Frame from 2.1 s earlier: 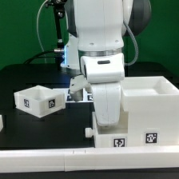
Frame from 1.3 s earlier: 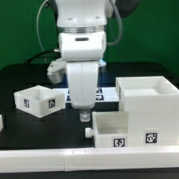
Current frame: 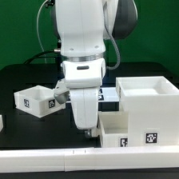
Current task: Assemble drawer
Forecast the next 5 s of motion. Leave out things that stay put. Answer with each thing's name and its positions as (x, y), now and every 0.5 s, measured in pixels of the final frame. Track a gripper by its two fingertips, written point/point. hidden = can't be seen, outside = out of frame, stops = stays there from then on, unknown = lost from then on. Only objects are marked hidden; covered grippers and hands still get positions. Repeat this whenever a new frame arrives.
white drawer with knob: (123, 133) (129, 132) (135, 132) (135, 133) (135, 133) (137, 133) (140, 133) stops
gripper: (88, 135)/(88, 120) (104, 133)/(104, 119) (106, 131)/(107, 118) (87, 132)/(89, 117) (92, 133)/(93, 119) (100, 132)/(97, 119) (105, 132)/(102, 119) (92, 128)/(91, 116) (76, 123)/(78, 111) (72, 112)/(77, 103) (62, 100)/(73, 94)

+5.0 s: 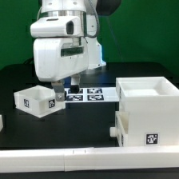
gripper: (62, 100)/(73, 94) (47, 99)/(65, 94) (42, 96)/(64, 91) (43, 96)/(74, 94) (45, 96)/(75, 95) (44, 90)/(67, 90) (39, 90)/(60, 91) (46, 101)/(65, 104) (52, 105)/(72, 108) (57, 106)/(66, 108) (61, 107)/(62, 107)

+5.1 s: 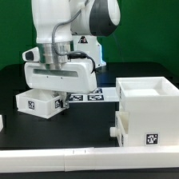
white drawer with knob: (42, 102) (52, 96) (51, 94) (52, 97) (60, 101) (69, 106) (70, 108) (75, 110) (81, 111) (84, 112) (84, 114)
gripper: (61, 107)/(62, 107) (73, 97)/(74, 97) (76, 96)/(78, 95) (76, 97)/(78, 97) (73, 100)/(75, 99) (86, 102)/(88, 102) (80, 104)/(81, 103) (81, 105)/(82, 104) (88, 106)/(89, 105) (76, 108)/(76, 108) (78, 110)/(78, 109)

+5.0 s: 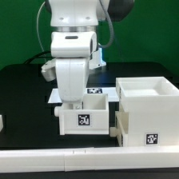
white drawer with knob: (84, 114) (86, 115) (86, 115) (80, 115) (86, 116) (92, 115) (98, 113) (105, 114) (114, 114) (119, 114) (120, 114)
gripper: (78, 110)/(78, 109) (86, 109)/(86, 109) (82, 109)/(82, 108) (74, 108)/(74, 108) (74, 110)/(74, 109) (76, 109)/(75, 109) (82, 108)/(82, 107) (88, 108)/(88, 107) (98, 109)/(98, 108) (106, 108)/(105, 108) (103, 99)/(101, 91)

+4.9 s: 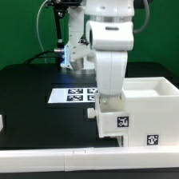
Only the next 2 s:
white drawer with knob: (120, 114) (120, 114) (120, 114) (139, 113) (143, 113)
gripper: (104, 104)/(102, 96) (81, 100)/(81, 86) (75, 117)/(75, 100) (99, 111)/(98, 96) (102, 109)/(101, 95)

